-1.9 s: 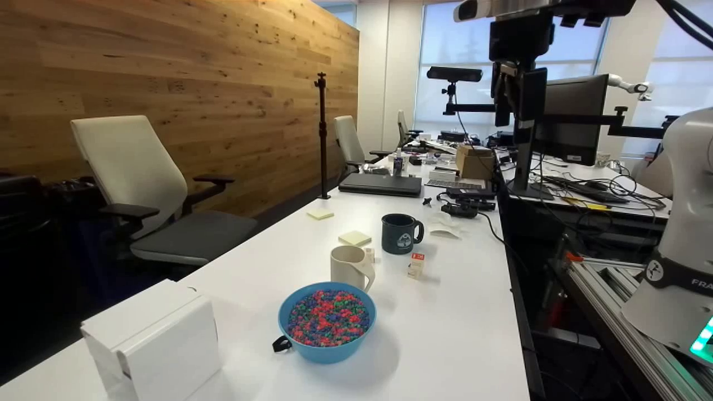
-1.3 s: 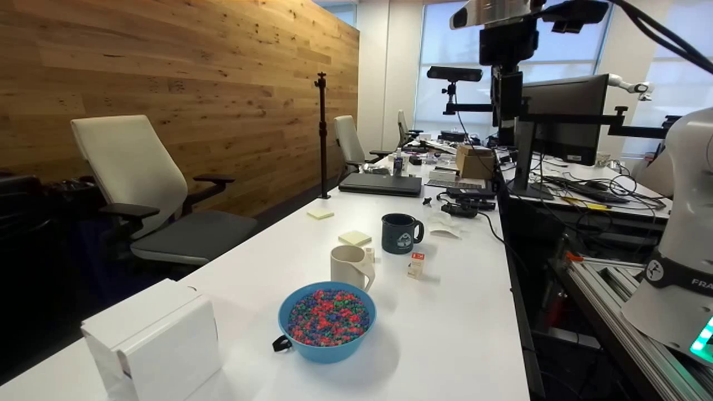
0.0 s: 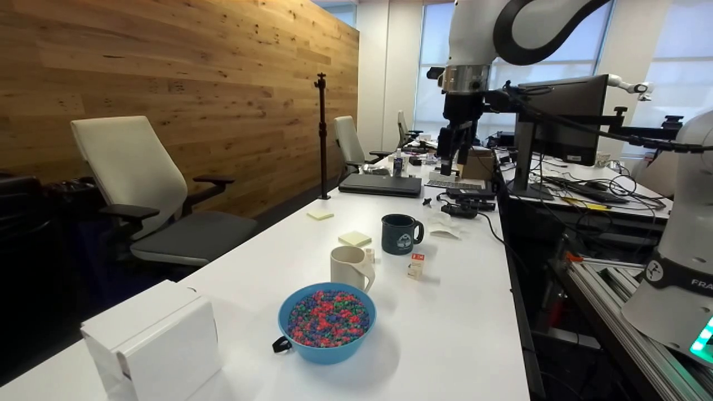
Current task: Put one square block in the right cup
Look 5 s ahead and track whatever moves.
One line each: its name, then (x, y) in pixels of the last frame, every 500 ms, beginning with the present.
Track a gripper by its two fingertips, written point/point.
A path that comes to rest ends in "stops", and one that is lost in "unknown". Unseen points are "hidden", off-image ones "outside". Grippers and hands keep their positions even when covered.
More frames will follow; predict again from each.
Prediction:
gripper: (461, 163)/(445, 174) (460, 170)/(444, 181) (442, 177)/(438, 192) (421, 187)/(418, 203) (416, 208)/(411, 220) (417, 215)/(414, 230) (419, 222)/(418, 239) (426, 227)/(425, 246) (426, 225)/(424, 245) (417, 226)/(415, 246) (413, 242)/(412, 263)

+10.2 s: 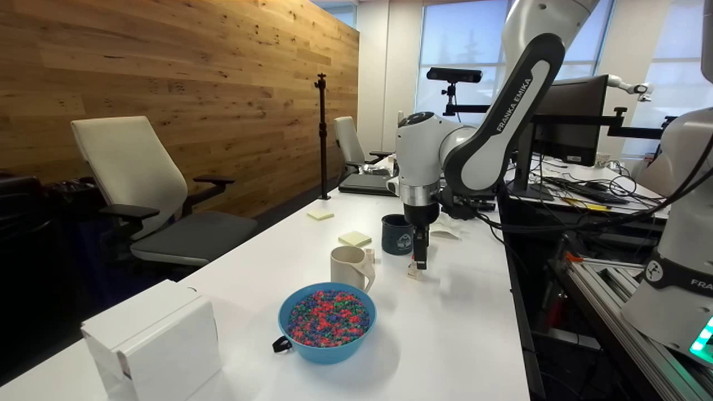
red and white block: (418, 258) hidden hidden hidden hidden hidden (413, 237) (420, 213) (416, 212) (411, 212) (407, 213)
gripper: (423, 245)/(421, 267) (421, 244)/(420, 267) (420, 245)/(418, 266) (420, 253)/(419, 264) (419, 254)/(418, 263) (414, 246)/(413, 255) (413, 232)/(411, 240) (423, 210)/(419, 216) (429, 205)/(424, 210) (423, 209)/(417, 214) (411, 209)/(406, 214)

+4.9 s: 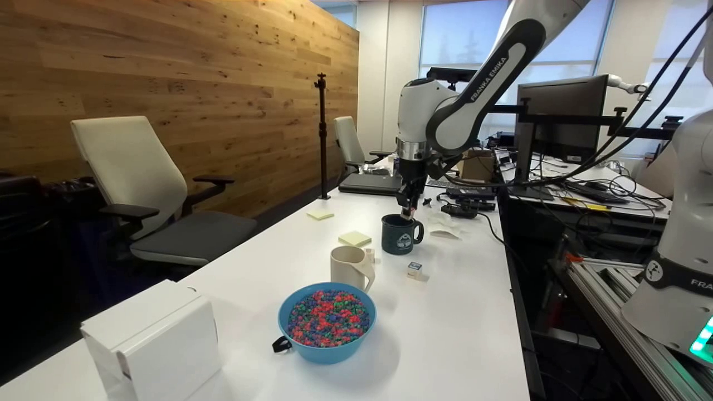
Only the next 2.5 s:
gripper: (413, 209)/(407, 214) (405, 210)/(400, 216) (403, 210)/(396, 217) (405, 203)/(391, 216) (406, 202)/(391, 216) (405, 208)/(391, 224)

